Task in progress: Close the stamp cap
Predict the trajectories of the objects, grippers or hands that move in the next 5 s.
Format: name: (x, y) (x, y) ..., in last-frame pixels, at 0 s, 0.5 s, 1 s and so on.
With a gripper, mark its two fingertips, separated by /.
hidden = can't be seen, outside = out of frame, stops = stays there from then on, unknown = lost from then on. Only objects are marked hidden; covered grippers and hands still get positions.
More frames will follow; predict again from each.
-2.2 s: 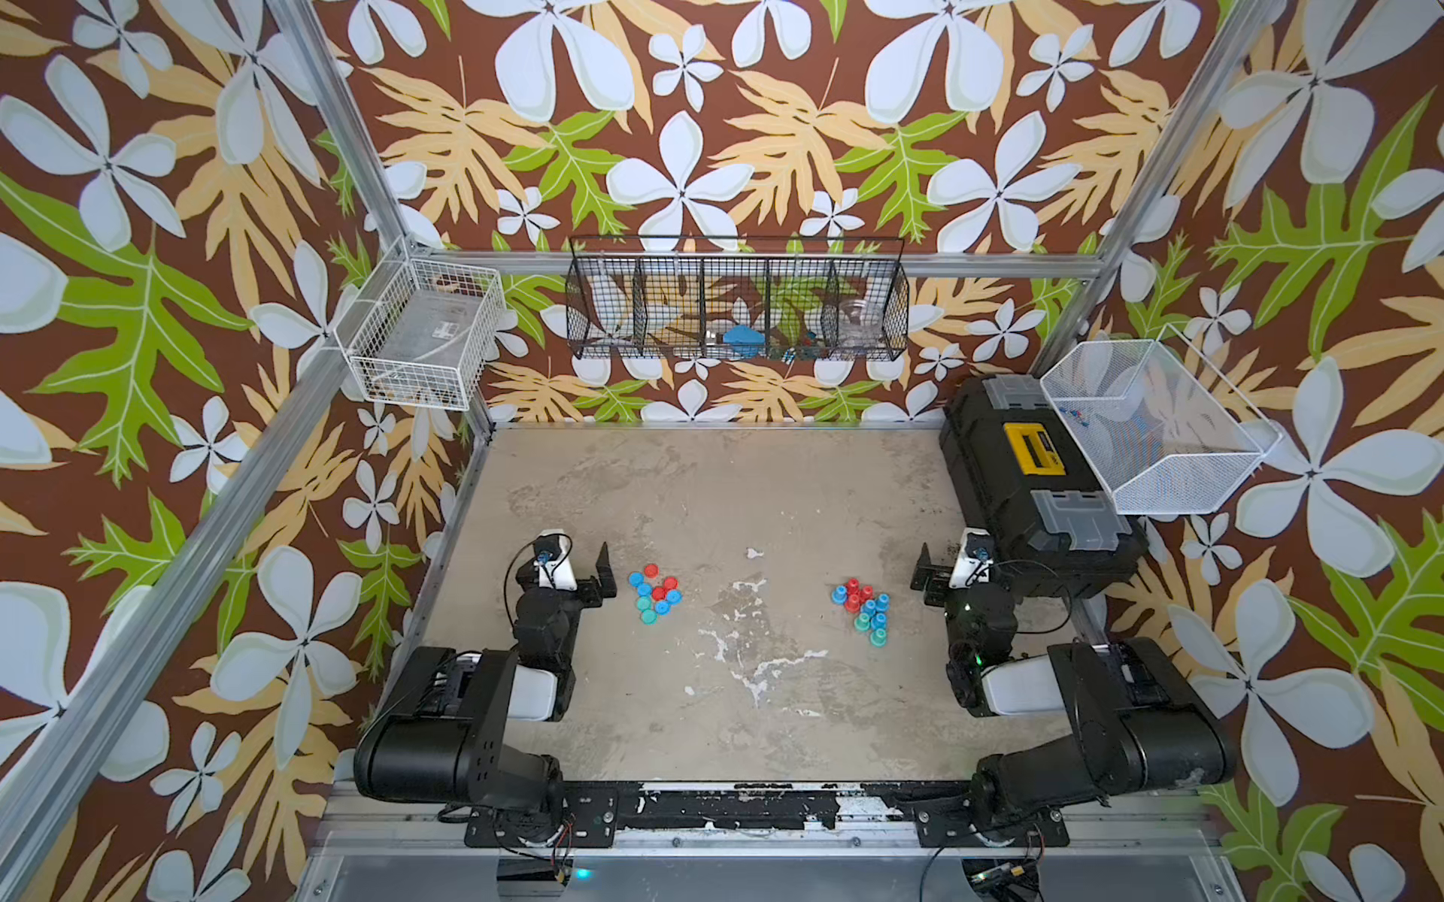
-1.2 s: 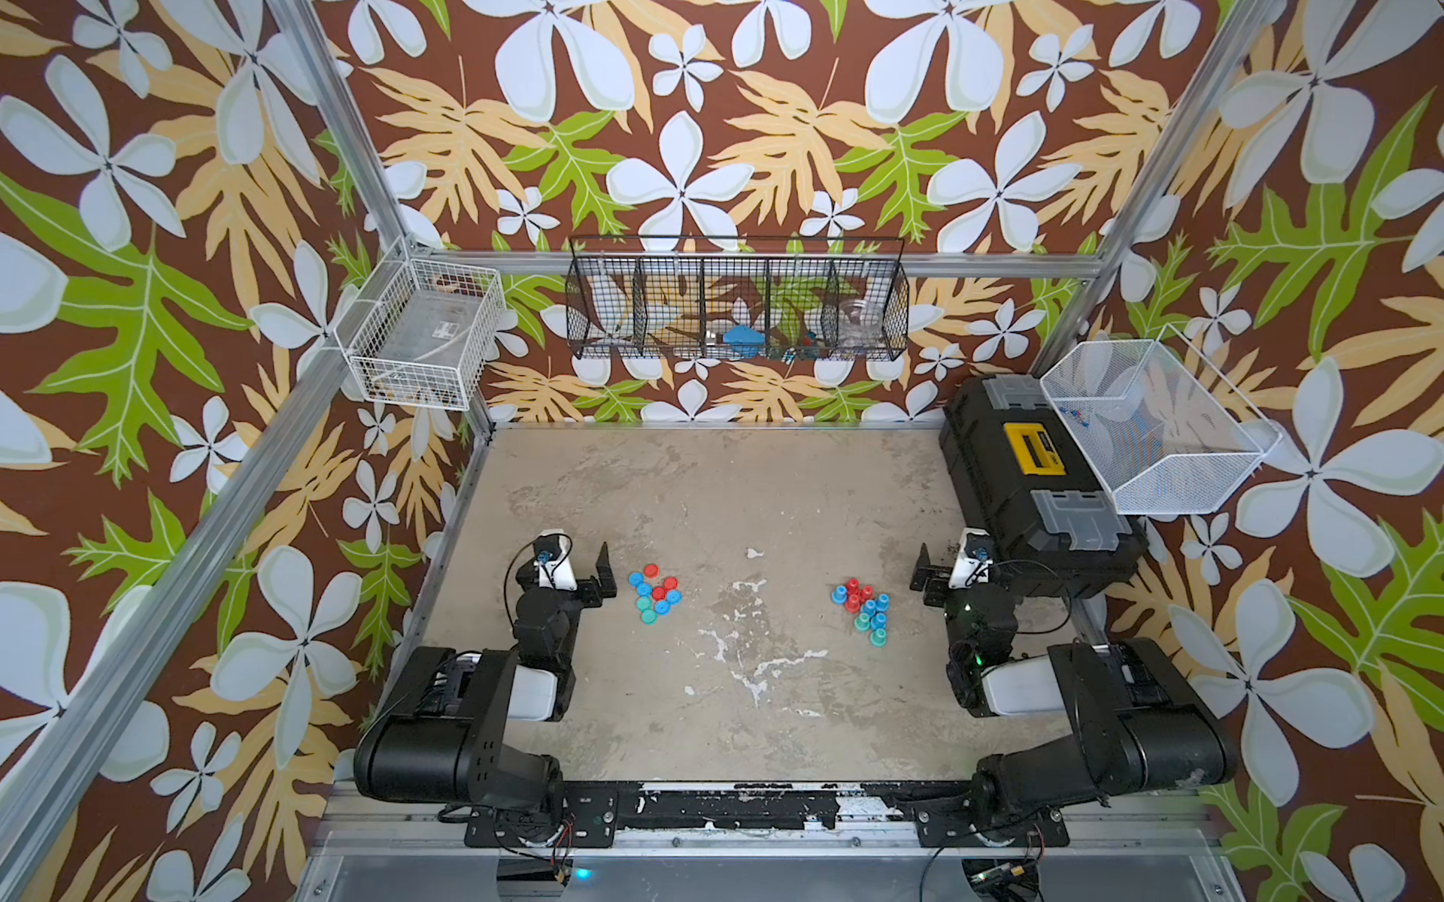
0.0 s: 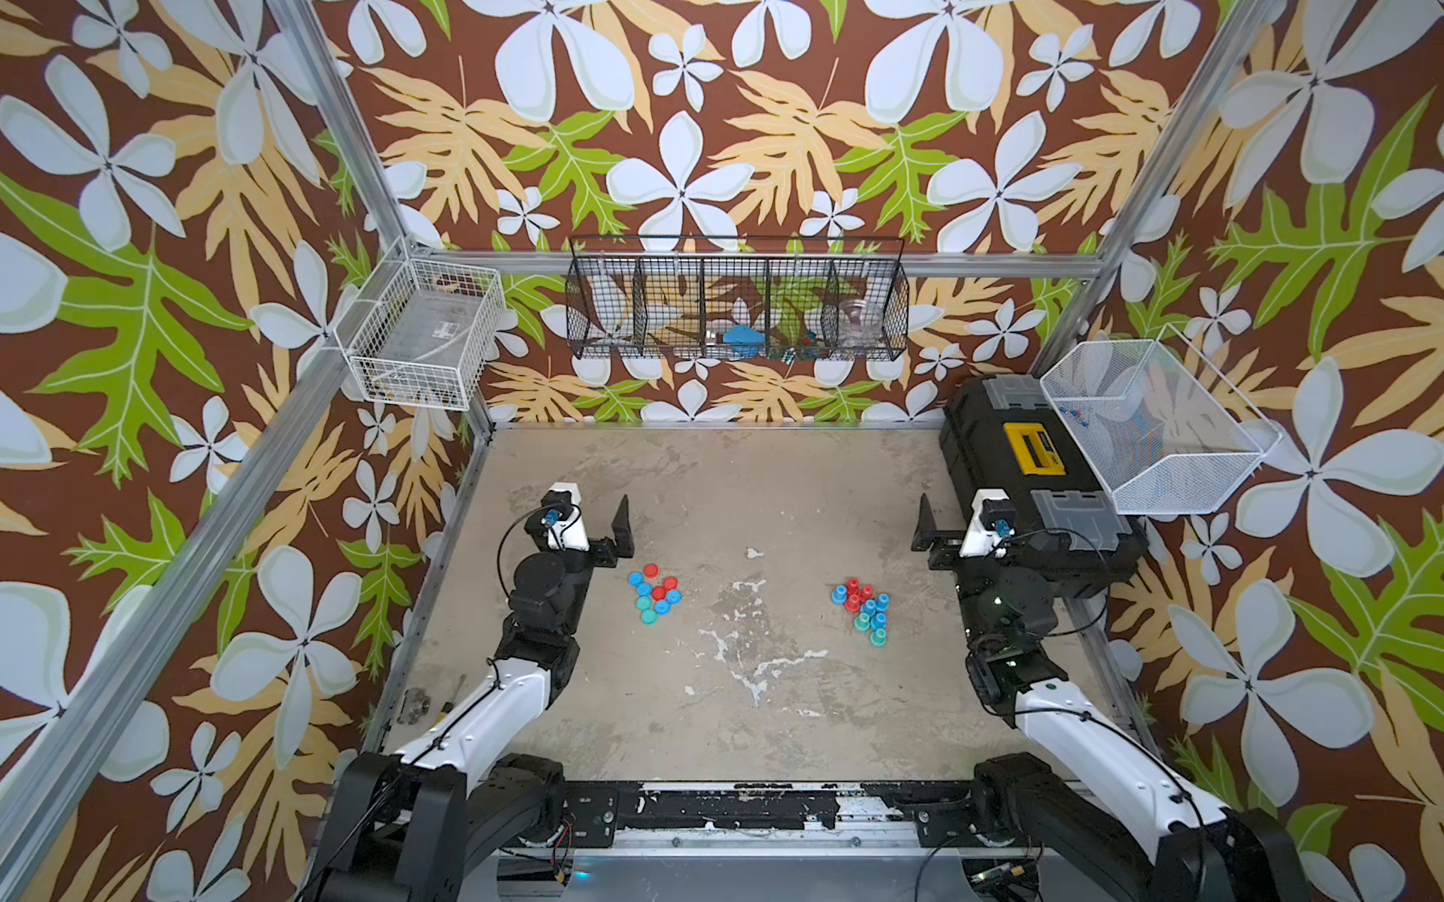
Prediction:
robot's left gripper: (561, 495)/(622, 498) (552, 524)/(604, 501) (605, 549)/(646, 528) (622, 575)/(661, 561) (614, 579)/(655, 565) (648, 589)/(683, 582) (673, 588)/(704, 582) (674, 592)/(705, 588) (678, 598)/(708, 594) (727, 598)/(757, 598) (752, 598)/(785, 600)
robot's right gripper: (924, 497)/(990, 496) (913, 478)/(972, 481) (874, 494)/(921, 499) (868, 545)/(918, 544) (875, 570)/(915, 567) (875, 581)/(917, 578) stops

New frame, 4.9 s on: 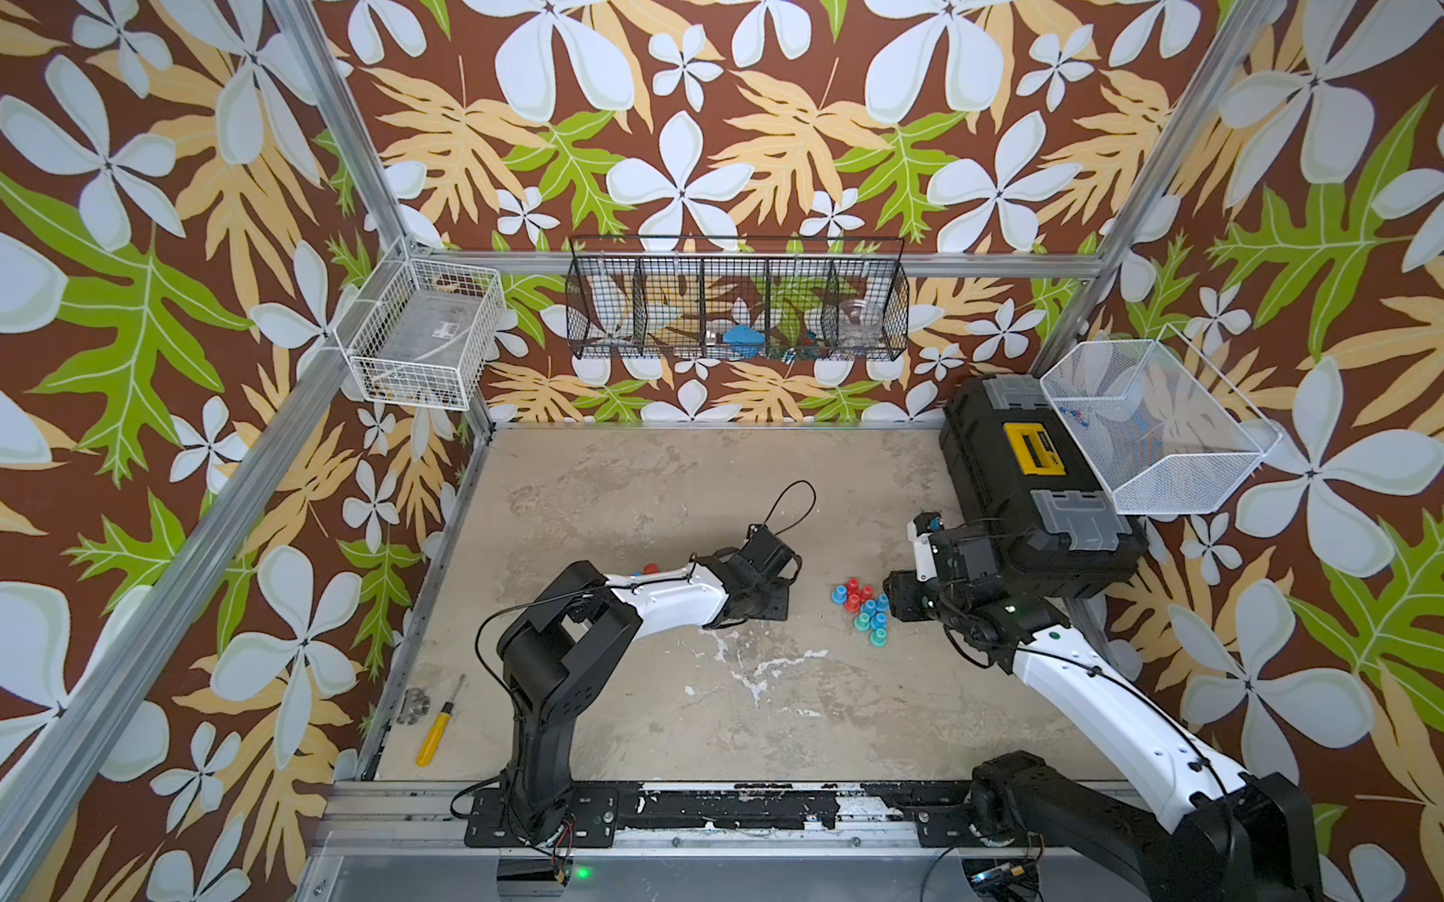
robot's left gripper: (754, 599)/(785, 601) (748, 589)/(783, 591) (680, 572)/(716, 576) (657, 584)/(694, 587) (650, 586)/(688, 590) stops
robot's right gripper: (884, 585)/(914, 584) (870, 575)/(896, 571) (841, 586)/(865, 577) (830, 592)/(851, 583) (830, 594)/(848, 586) (828, 597)/(845, 590) (830, 598)/(845, 592) (833, 596)/(841, 593) (811, 579)/(819, 575) (748, 595)/(756, 590) (744, 598)/(752, 593)

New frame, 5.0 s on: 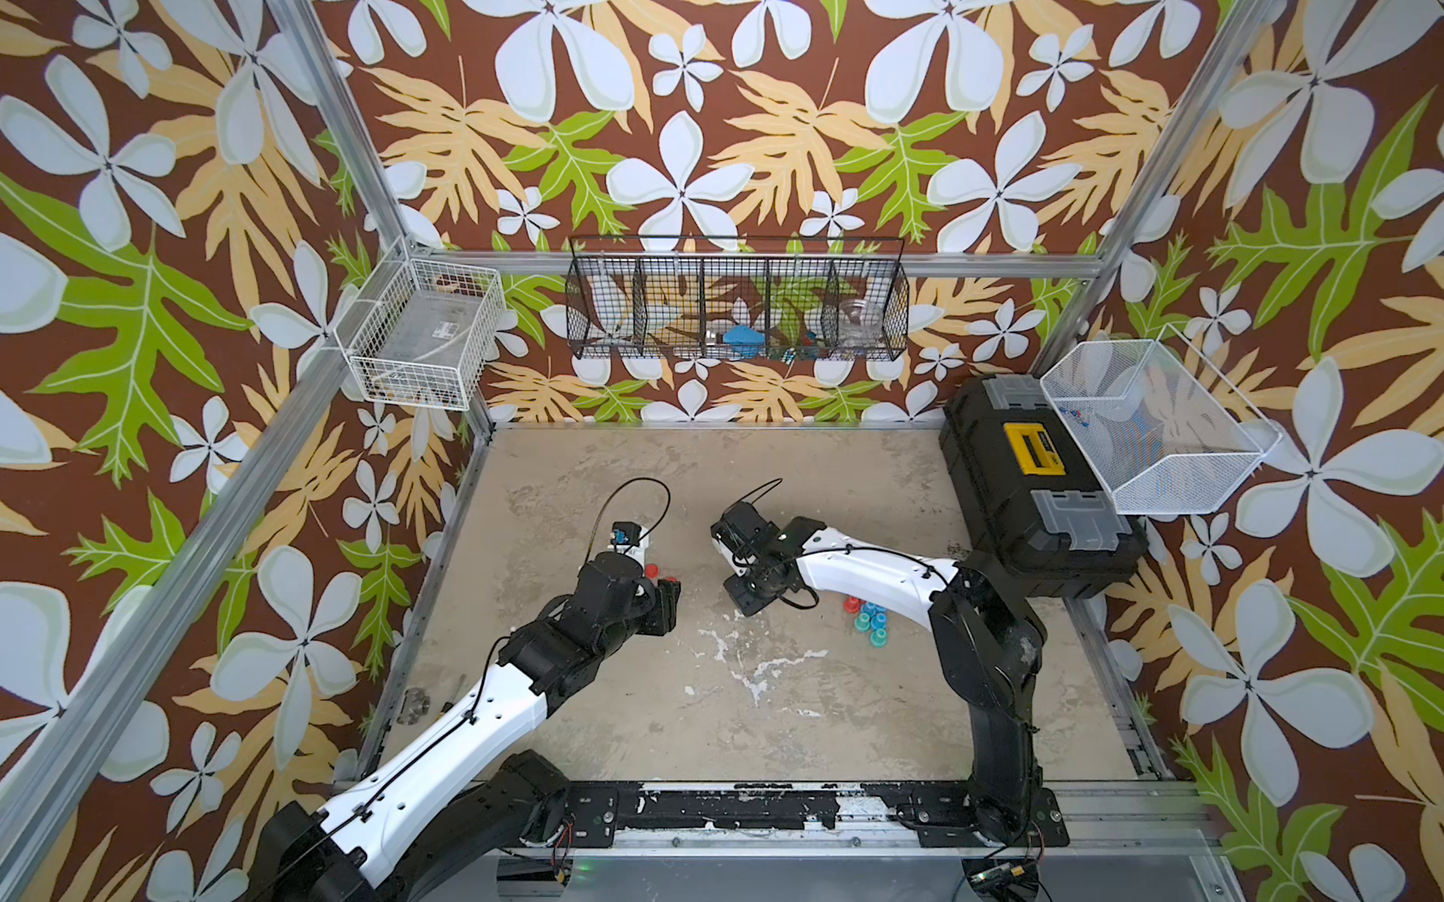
robot's right gripper: (744, 598)/(752, 593) (746, 600)/(753, 595) (745, 599)/(752, 594) (744, 599)/(751, 594) (743, 599)/(751, 593) (743, 602)/(751, 597) (741, 595)/(748, 591) (767, 536)/(775, 532) (759, 494)/(767, 491) stops

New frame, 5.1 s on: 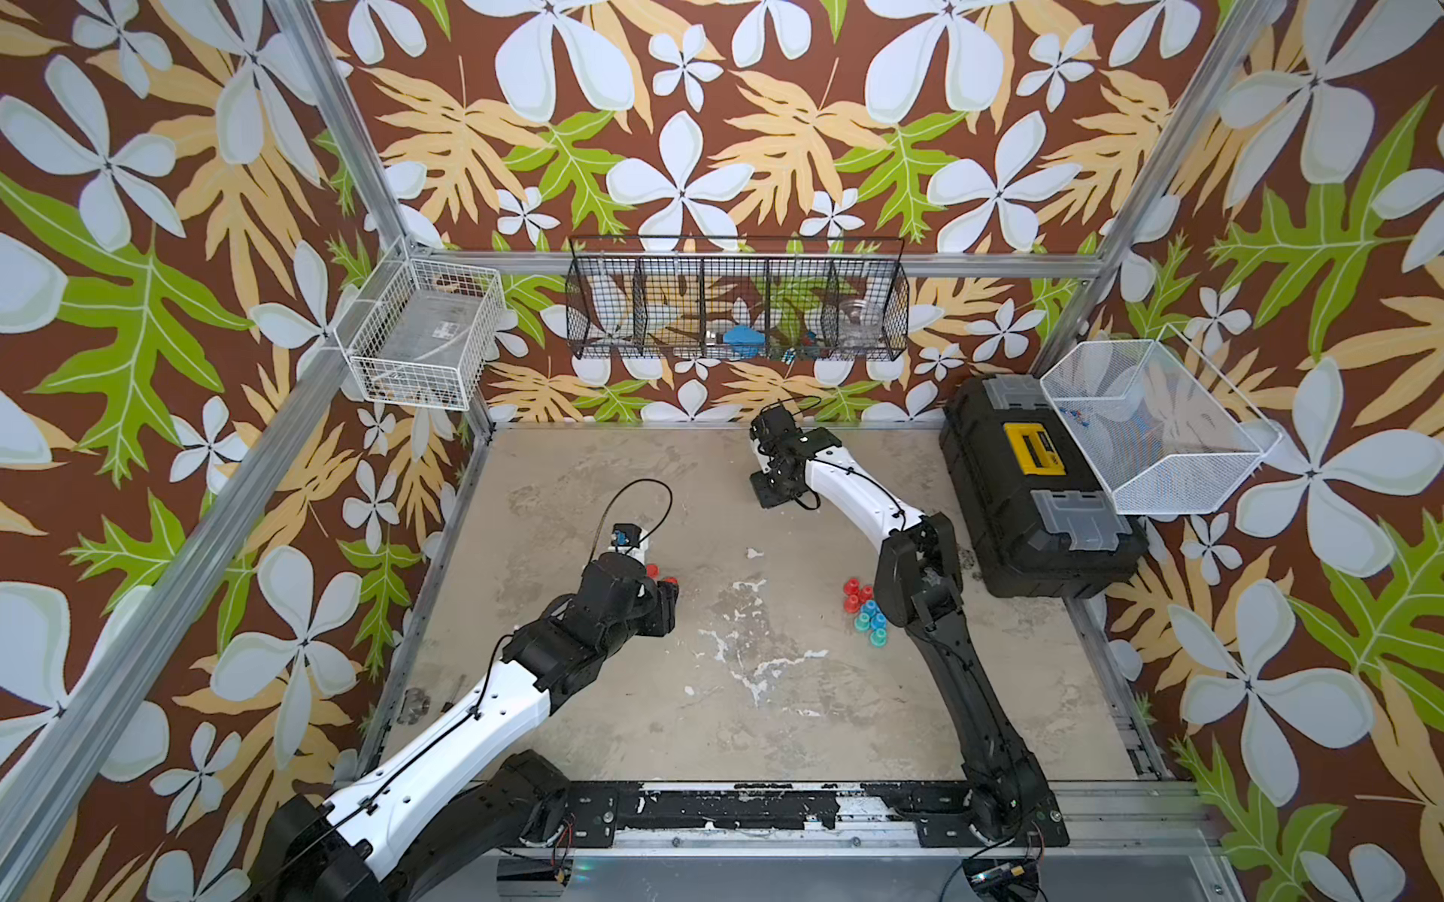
robot's left gripper: (641, 587)/(677, 588) (641, 587)/(677, 588) (640, 586)/(676, 588) (639, 588)/(675, 589) (650, 608)/(684, 606) (655, 614)/(687, 610) (662, 610)/(693, 606) (660, 614)/(691, 611) (664, 612)/(694, 608) (674, 616)/(705, 614) (674, 620)/(705, 619)
robot's right gripper: (767, 495)/(775, 493) (768, 499)/(775, 497) (766, 499)/(781, 494) (789, 519)/(806, 513) (843, 588)/(862, 581) (862, 619)/(880, 614) stops

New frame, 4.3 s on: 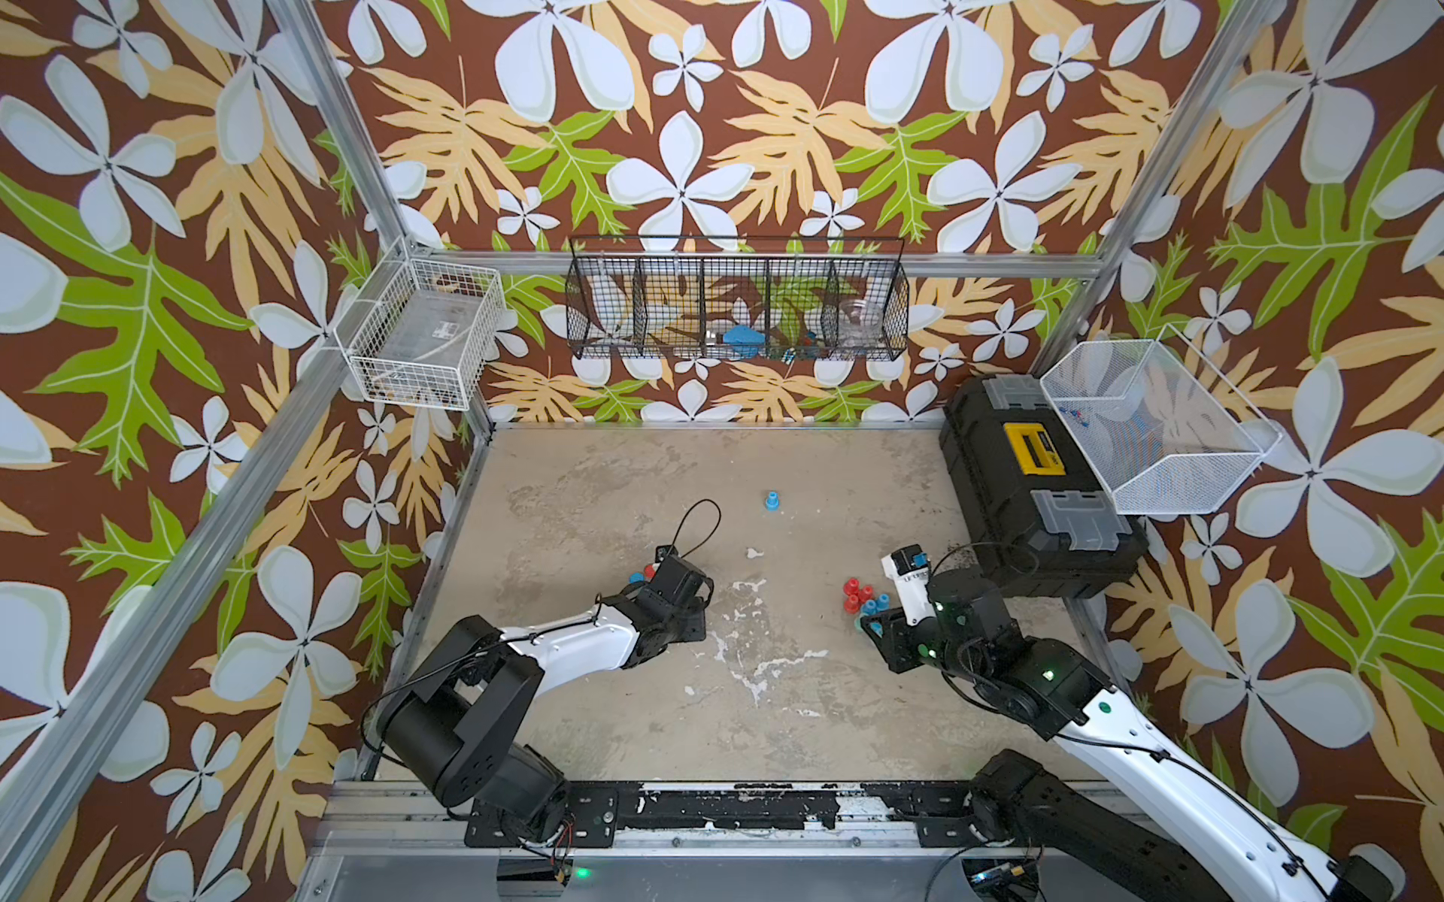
robot's left gripper: (670, 618)/(700, 616) (674, 619)/(705, 618) (688, 619)/(719, 619) (744, 619)/(775, 622) (754, 613)/(785, 616) (738, 592)/(771, 597) (662, 593)/(699, 598) (629, 604)/(668, 608) stops
robot's right gripper: (861, 623)/(877, 618) (861, 623)/(877, 618) (861, 623)/(877, 618) (861, 623)/(877, 619) (860, 624)/(876, 619) (862, 616)/(879, 612) (861, 595)/(879, 591) (875, 589)/(893, 585) stops

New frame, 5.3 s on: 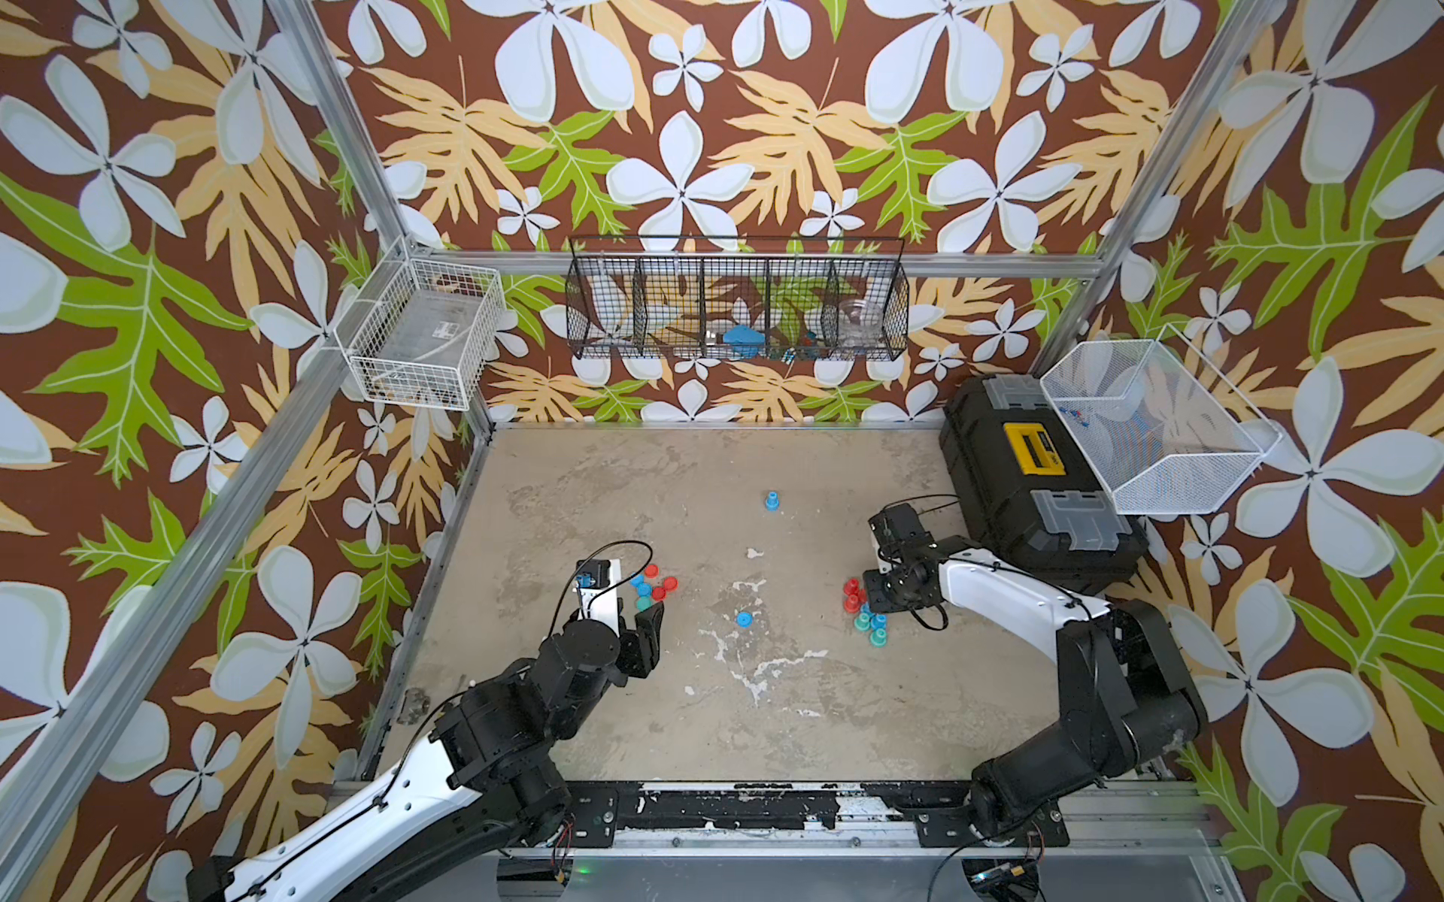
robot's right gripper: (877, 599)/(891, 598) (876, 603)/(887, 602) (879, 571)/(889, 570) (793, 577)/(802, 574) (741, 612)/(749, 608) stops

